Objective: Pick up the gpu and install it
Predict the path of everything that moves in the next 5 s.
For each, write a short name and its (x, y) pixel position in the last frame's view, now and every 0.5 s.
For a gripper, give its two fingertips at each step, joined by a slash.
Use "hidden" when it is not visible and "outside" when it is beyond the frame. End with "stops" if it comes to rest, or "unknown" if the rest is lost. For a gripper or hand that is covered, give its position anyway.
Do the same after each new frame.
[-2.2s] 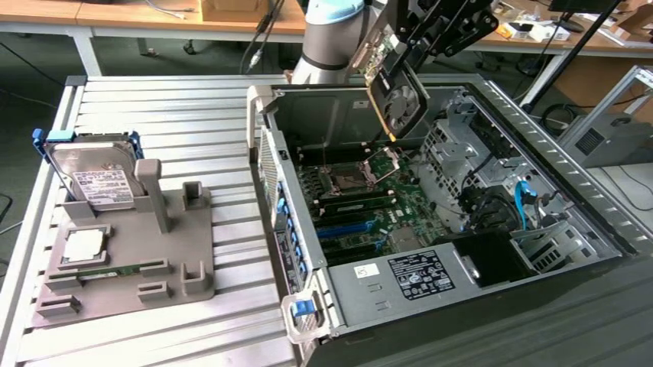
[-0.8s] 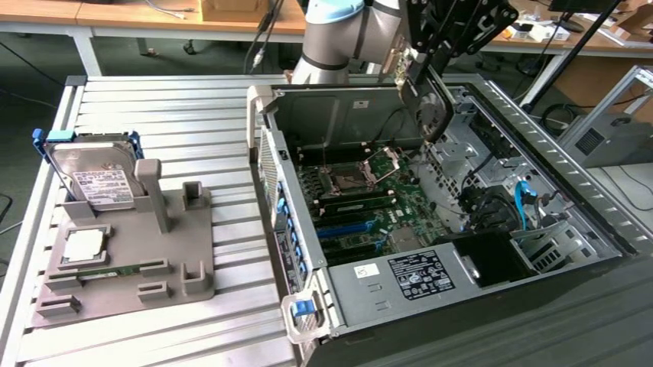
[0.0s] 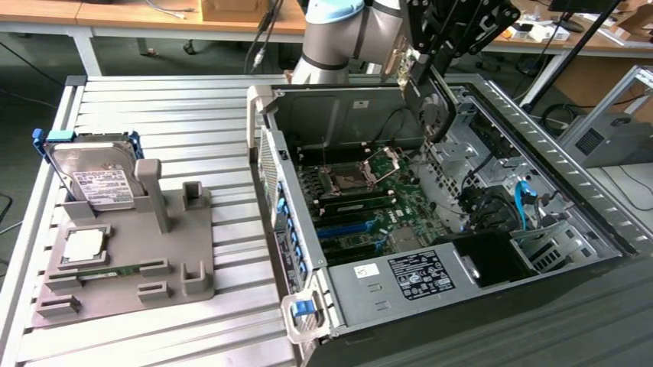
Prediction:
graphics card with black fan: (423, 92) (421, 95) (419, 99) (418, 102) (416, 106) (414, 110) (413, 113) (411, 116) (411, 118) (409, 122) (408, 127)
black robot gripper: (415, 85)/(422, 83) (414, 88)/(421, 86) (412, 92)/(419, 90) (410, 95)/(417, 93) (408, 99)/(415, 97) (406, 102)/(413, 100) (404, 106)/(412, 104) (403, 109)/(410, 107) (402, 111)/(409, 109) (400, 115)/(407, 113) (399, 119)/(406, 117)

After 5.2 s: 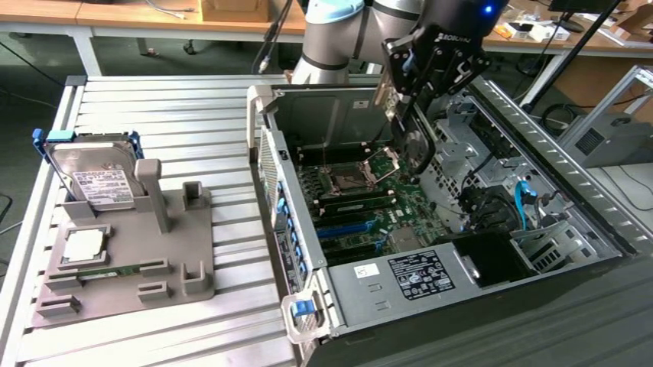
graphics card with black fan: (407, 128) (405, 133) (403, 138) (404, 139) (405, 140) (405, 142) (404, 144) (404, 145) (404, 147) stops
black robot gripper: (398, 121)/(405, 119) (396, 125)/(403, 123) (394, 131)/(401, 128) (395, 132)/(402, 130) (396, 133)/(403, 131) (396, 136)/(403, 134) (395, 138)/(402, 136) (395, 140)/(402, 138) (395, 142)/(402, 140) (394, 145)/(401, 143) (394, 147)/(401, 145)

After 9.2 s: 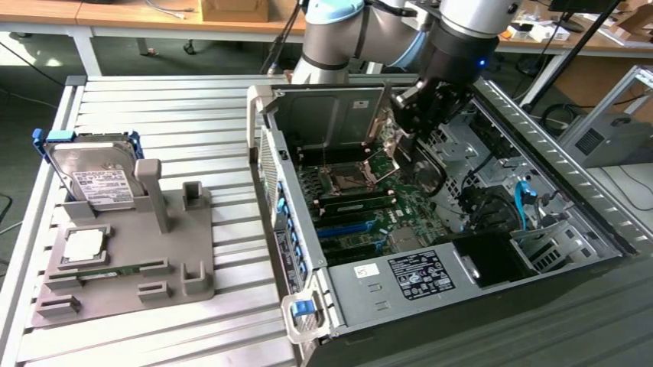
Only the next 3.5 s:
black robot gripper: (403, 152)/(410, 148) (404, 151)/(411, 146) (406, 149)/(412, 145) (407, 148)/(412, 143) (408, 147)/(413, 142) (412, 144)/(416, 139) (415, 144)/(419, 139) (418, 145)/(421, 140)

